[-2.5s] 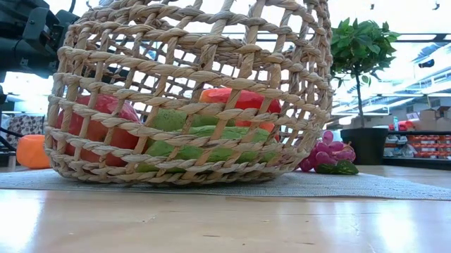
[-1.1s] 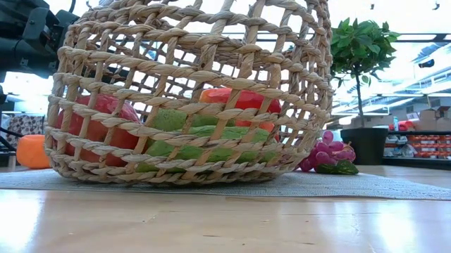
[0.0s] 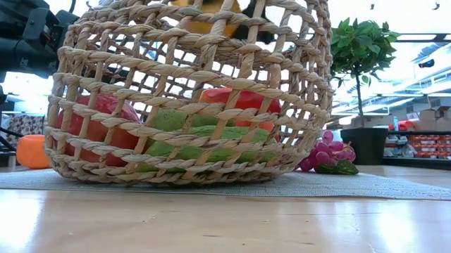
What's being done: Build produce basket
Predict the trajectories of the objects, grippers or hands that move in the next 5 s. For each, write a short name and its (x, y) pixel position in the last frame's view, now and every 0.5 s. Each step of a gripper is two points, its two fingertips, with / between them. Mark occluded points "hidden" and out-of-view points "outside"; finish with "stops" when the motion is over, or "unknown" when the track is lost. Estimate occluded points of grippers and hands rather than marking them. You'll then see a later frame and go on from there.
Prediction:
yellow bell pepper: (205, 7) (216, 70) (233, 82) (237, 82) stops
robot's right gripper: (196, 2)/(211, 39) (202, 27)/(215, 72) outside outside/(280, 2) (281, 46)/(301, 50) (281, 103)/(302, 101) (297, 141)/(317, 135) (302, 155)/(321, 148) (302, 157)/(317, 150) (268, 121)/(284, 118) outside/(246, 6)

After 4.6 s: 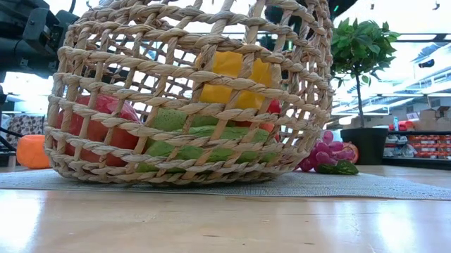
yellow bell pepper: (237, 82) (237, 82) (237, 82) (237, 82) (237, 82) (237, 82) (237, 82) (241, 88) (243, 93) (237, 96) (237, 96)
green lime: hidden hidden hidden hidden hidden hidden (201, 44) (191, 73) (183, 96) hidden hidden
robot's right gripper: (259, 99)/(275, 100) outside outside outside outside outside (195, 33)/(199, 34) (197, 41)/(202, 58) outside/(205, 1) outside outside

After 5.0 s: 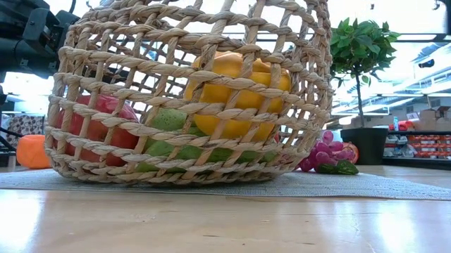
dark red plum: hidden hidden hidden hidden hidden hidden hidden (448, 58) (424, 17) hidden hidden

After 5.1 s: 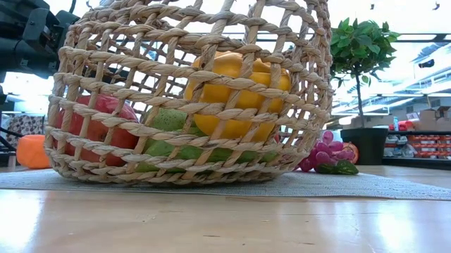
dark red plum: hidden hidden hidden hidden (214, 10) (202, 41) (192, 62) (183, 78) (173, 94) stops
robot's right gripper: outside outside outside outside outside (208, 44)/(205, 33) (201, 20)/(203, 11) outside outside (326, 27)/(334, 38) (320, 94)/(339, 98)

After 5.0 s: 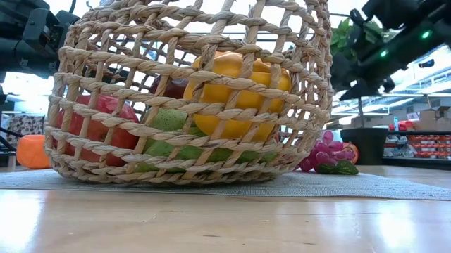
robot's right gripper: (320, 94)/(339, 98) (312, 117)/(335, 119) (316, 143)/(331, 134) (327, 150)/(331, 141) (354, 158)/(344, 149) (357, 162)/(345, 153) (348, 161)/(339, 154) (294, 119)/(294, 113) (249, 10)/(256, 16) outside outside

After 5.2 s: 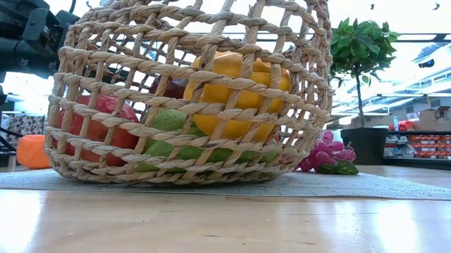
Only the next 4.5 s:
red-yellow pomegranate: hidden hidden hidden (233, 1) hidden (141, 96) stops
robot's left gripper: (132, 74)/(124, 59) (132, 74)/(124, 59) (132, 74)/(124, 59) (132, 74)/(124, 59) (132, 74)/(124, 59) (132, 74)/(124, 59) (132, 74)/(124, 60) (133, 64)/(125, 39) (133, 64)/(126, 38) (127, 78)/(125, 57)
robot's right gripper: outside outside outside outside/(227, 9) (238, 12)/(231, 42) outside outside outside/(352, 16) outside/(366, 29) (401, 16)/(362, 52)

